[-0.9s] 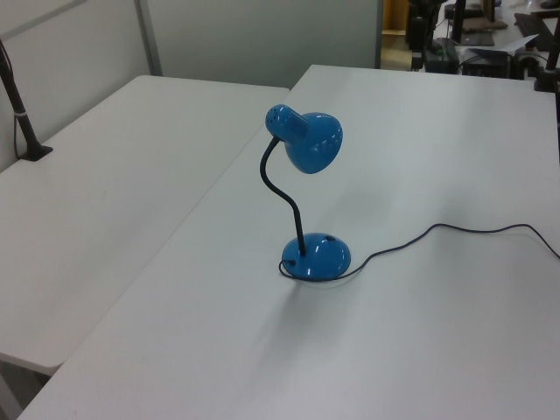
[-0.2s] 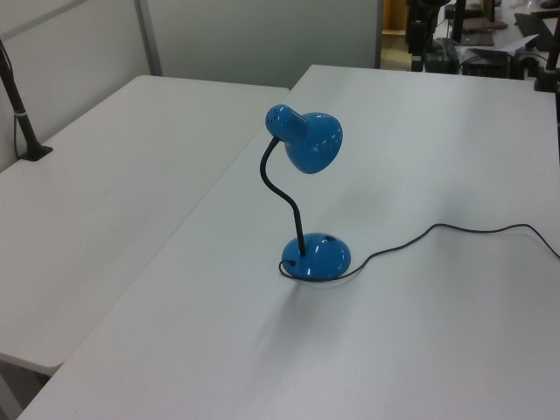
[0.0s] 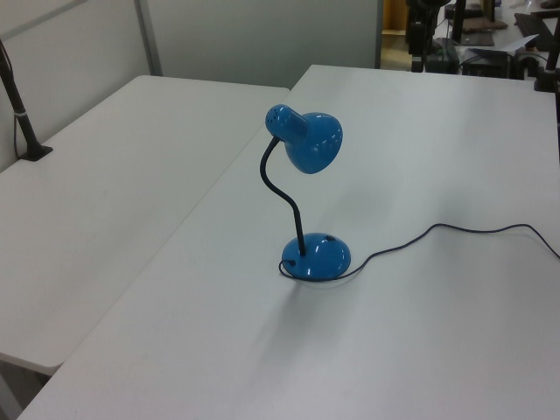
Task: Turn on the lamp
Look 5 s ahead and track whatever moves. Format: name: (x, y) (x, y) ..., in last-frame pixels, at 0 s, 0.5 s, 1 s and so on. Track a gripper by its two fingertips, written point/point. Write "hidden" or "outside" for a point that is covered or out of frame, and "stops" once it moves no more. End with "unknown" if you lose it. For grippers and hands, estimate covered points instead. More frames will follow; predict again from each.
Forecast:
gripper: (426, 55)/(418, 72) (423, 69)/(422, 70) (407, 109)/(407, 109) (358, 183)/(359, 183) (347, 208)/(347, 209) (336, 229)/(336, 229) (330, 231)/(330, 232) (326, 235)/(327, 235) stops

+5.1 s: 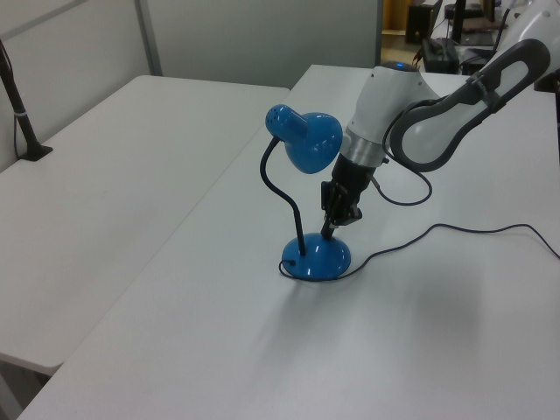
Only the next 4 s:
gripper: (326, 235)/(326, 235) (326, 236)/(326, 236) (326, 238)/(326, 238) (331, 236)/(331, 236) (372, 188)/(373, 189) (402, 126)/(402, 126) (409, 80)/(408, 84) (425, 62)/(416, 77) unknown

